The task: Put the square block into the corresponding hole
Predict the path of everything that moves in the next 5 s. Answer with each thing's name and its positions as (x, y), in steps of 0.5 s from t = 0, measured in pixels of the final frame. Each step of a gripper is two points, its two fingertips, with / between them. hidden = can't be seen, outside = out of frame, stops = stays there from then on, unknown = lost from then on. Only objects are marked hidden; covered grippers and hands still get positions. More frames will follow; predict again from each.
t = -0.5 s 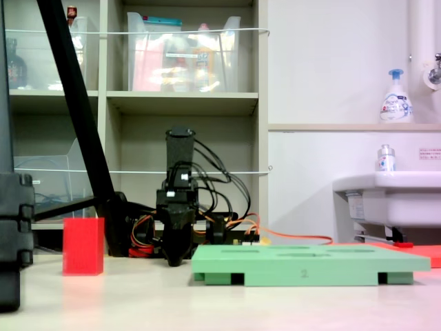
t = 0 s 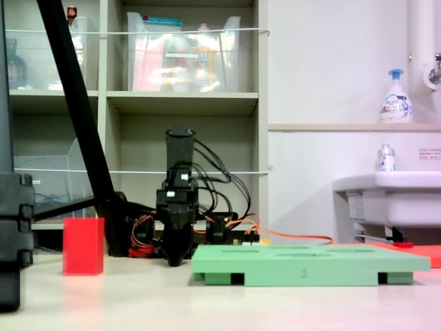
red square block: (83, 246) (83, 246) (83, 246) (83, 246) (83, 246) (85, 246) (94, 241) (115, 222) (177, 193) (222, 209) (241, 224)
black robot gripper: (174, 264)/(176, 265) (149, 226)/(173, 230) (124, 188)/(170, 195) (83, 181)/(138, 200) (45, 202)/(120, 236) (41, 225)/(116, 249) (69, 243)/(117, 244) (96, 226)/(137, 225) (154, 194)/(200, 195) (199, 214)/(244, 212) (218, 226)/(261, 226)

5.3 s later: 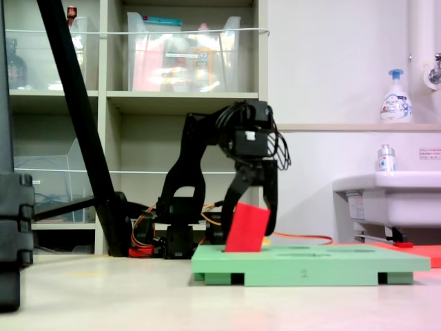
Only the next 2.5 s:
red square block: (246, 233) (245, 239) (240, 245) stops
black robot gripper: (225, 235)/(267, 235) (222, 241)/(266, 241) (194, 218)/(266, 248) outside outside (178, 264)/(181, 265)

